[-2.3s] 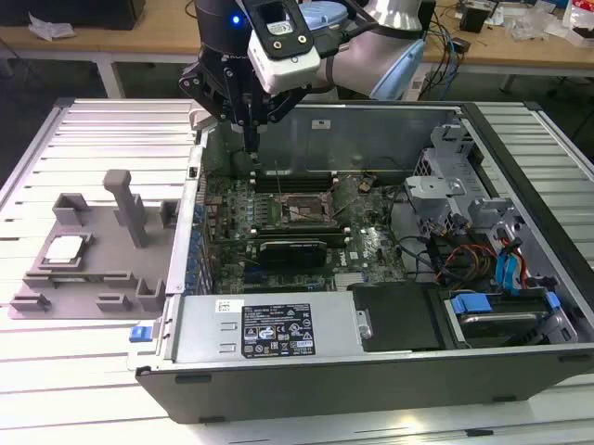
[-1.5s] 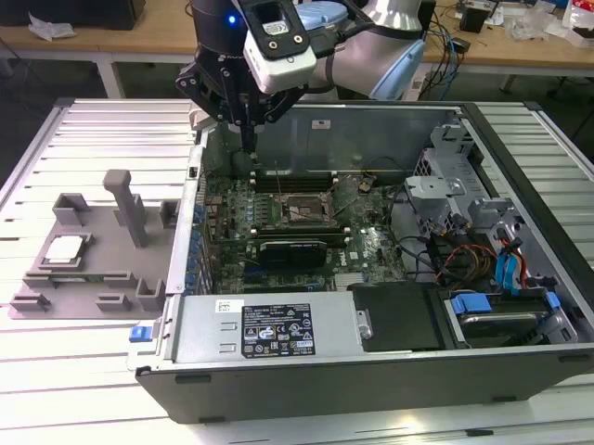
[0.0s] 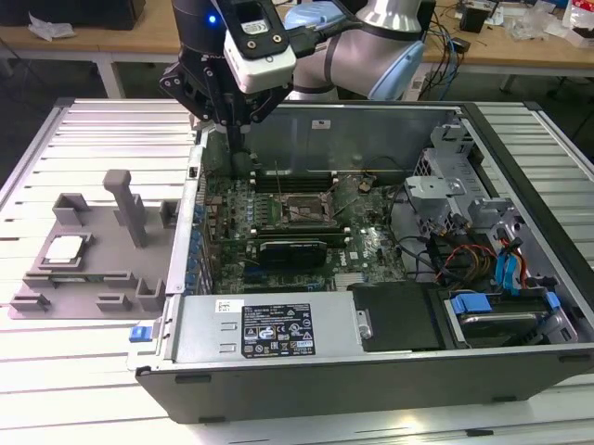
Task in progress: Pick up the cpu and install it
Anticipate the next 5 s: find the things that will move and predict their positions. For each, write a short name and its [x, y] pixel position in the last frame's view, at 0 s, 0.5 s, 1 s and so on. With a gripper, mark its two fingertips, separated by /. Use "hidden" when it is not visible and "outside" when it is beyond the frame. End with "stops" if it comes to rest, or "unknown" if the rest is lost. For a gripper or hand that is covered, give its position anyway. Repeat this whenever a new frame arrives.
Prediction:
gripper: [238, 153]/[238, 153] [229, 153]/[228, 153] [220, 153]/[219, 153] [212, 153]/[212, 153] [204, 153]/[203, 153] [196, 153]/[195, 153] [189, 153]/[189, 153] [185, 153]/[185, 153] [179, 153]/[178, 153] [171, 152]/[171, 152] [166, 151]/[165, 151]

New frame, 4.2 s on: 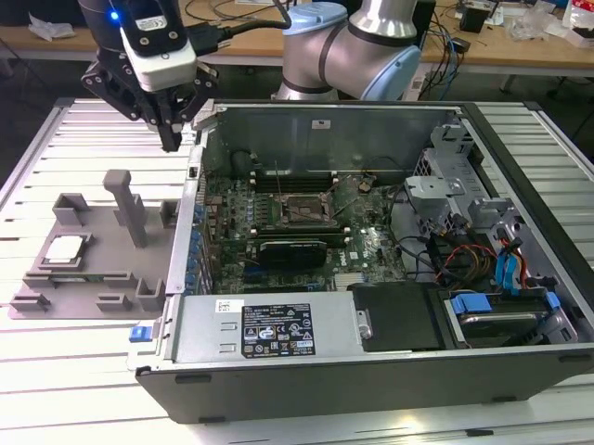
gripper: [176, 153]/[176, 153] [169, 152]/[169, 152] [164, 150]/[163, 150] [160, 149]/[160, 149] [155, 146]/[155, 146] [151, 145]/[151, 145] [147, 144]/[147, 144] [144, 143]/[143, 143] [141, 142]/[141, 142] [139, 142]/[139, 142] [136, 142]/[136, 142]

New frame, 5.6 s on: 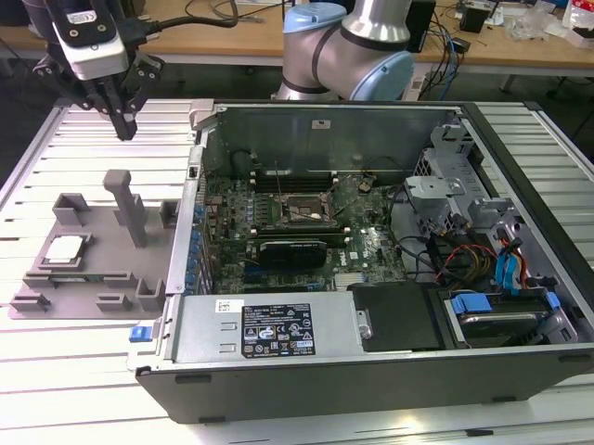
gripper: [131, 142]/[131, 142] [125, 142]/[125, 142] [121, 142]/[121, 142] [117, 142]/[116, 142] [112, 142]/[112, 142] [104, 143]/[104, 143] [97, 145]/[96, 145] [91, 145]/[90, 145] [85, 146]/[84, 146] [77, 148]/[76, 148] [69, 150]/[69, 150]

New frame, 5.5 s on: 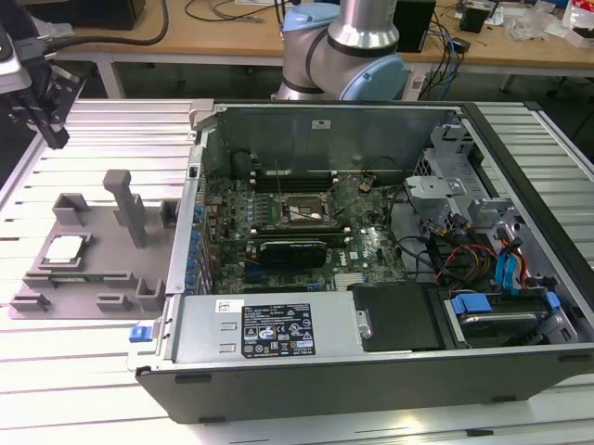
gripper: [65, 151]/[64, 151] [60, 153]/[60, 153] [60, 154]/[60, 154] [60, 166]/[60, 166] [62, 174]/[61, 174] [63, 177]/[63, 177] [63, 177]/[63, 177] [63, 177]/[63, 177] [64, 179]/[64, 179] stops

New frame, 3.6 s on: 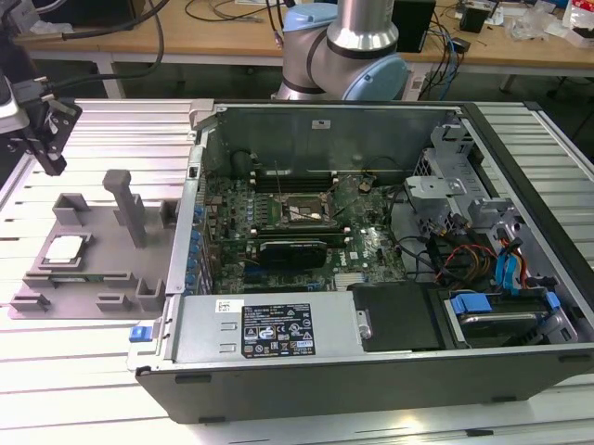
gripper: [63, 177]/[63, 177] [64, 179]/[64, 179] [63, 181]/[62, 181] [61, 183]/[61, 183] [60, 185]/[60, 185] [60, 187]/[59, 187] [59, 189]/[59, 189] [59, 191]/[58, 191] [59, 192]/[58, 192] [59, 194]/[59, 194] [58, 197]/[58, 197]

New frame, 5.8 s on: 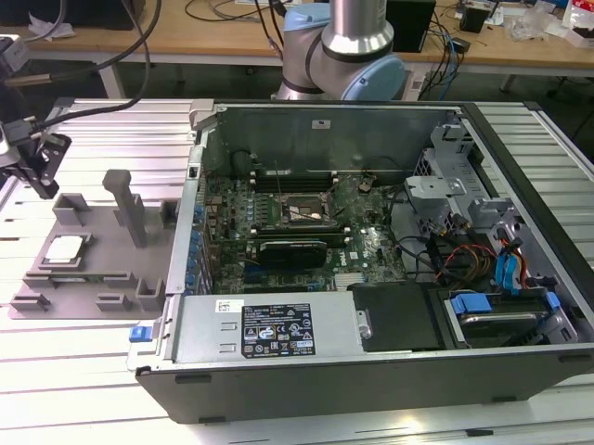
gripper: [56, 201]/[56, 201] [55, 204]/[55, 204] [54, 206]/[53, 206] [53, 209]/[52, 209] [52, 216]/[52, 216] [53, 221]/[52, 221] [53, 224]/[53, 224] [53, 228]/[53, 228] [54, 231]/[54, 231] [55, 235]/[54, 235] [53, 241]/[53, 241]

